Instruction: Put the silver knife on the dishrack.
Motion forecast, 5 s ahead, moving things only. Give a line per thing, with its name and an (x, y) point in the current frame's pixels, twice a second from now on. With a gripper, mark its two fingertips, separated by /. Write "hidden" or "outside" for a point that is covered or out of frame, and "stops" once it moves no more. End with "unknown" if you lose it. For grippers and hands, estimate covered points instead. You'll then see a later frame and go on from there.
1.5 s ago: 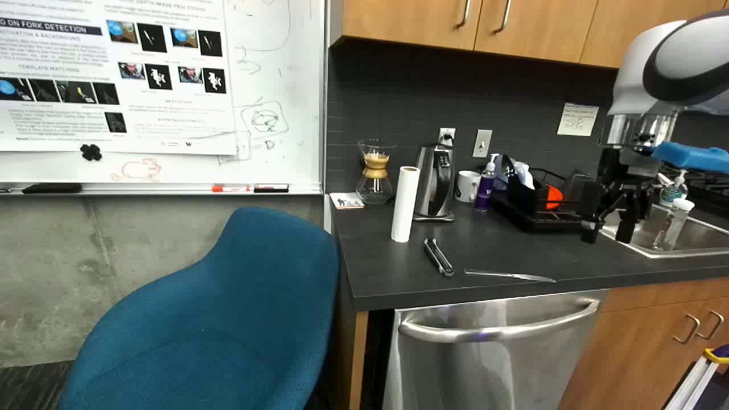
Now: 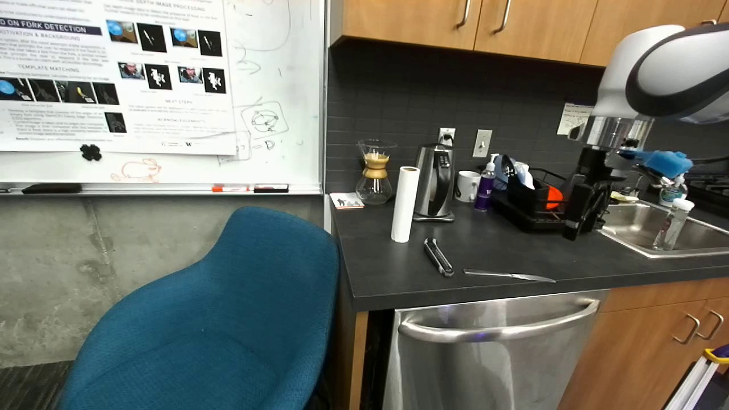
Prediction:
gripper: (584, 232)/(569, 240) (554, 234)/(555, 249) (531, 238)/(539, 255) (529, 238)/(538, 255) (530, 240)/(538, 257) (525, 250)/(535, 268) (509, 251)/(520, 270) (494, 255)/(506, 274) (482, 263)/(495, 283) (470, 265)/(483, 285) (469, 263)/(483, 283)

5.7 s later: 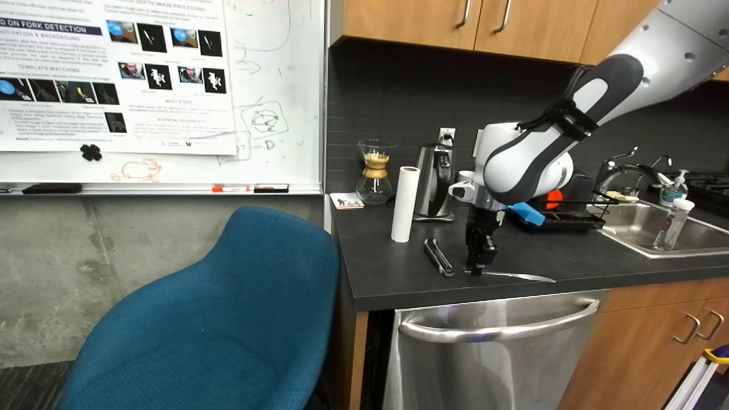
silver knife: (510, 274) (509, 268) (508, 259) (510, 235) (511, 212) (511, 189) (510, 173) (514, 167) stops
gripper: (471, 266)/(476, 275) (472, 268)/(475, 272) (472, 254)/(474, 258) (473, 229)/(474, 233) (480, 204)/(482, 208) (482, 176)/(484, 180) (490, 163)/(491, 167) (495, 156)/(497, 161) (499, 153)/(501, 158) stops

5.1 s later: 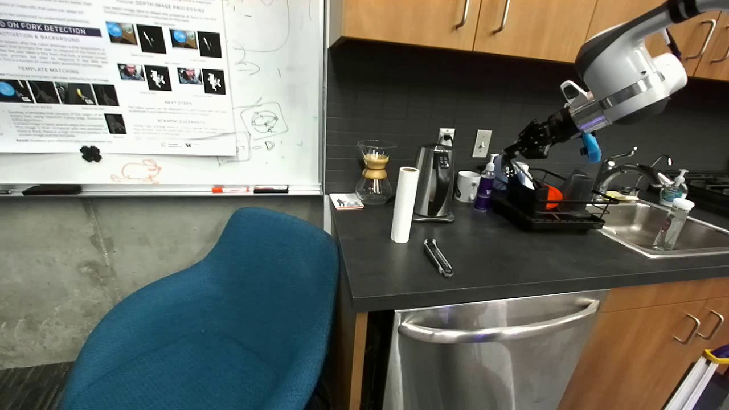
gripper: (505, 153)/(506, 158) (508, 155)/(508, 160) (515, 161)/(514, 165) (517, 161)/(516, 165) (521, 160)/(519, 169) (521, 162)/(519, 177) (525, 168)/(524, 185) (530, 170)/(530, 188) (535, 170)/(537, 184) (545, 177)/(545, 185) (558, 181)/(547, 187)

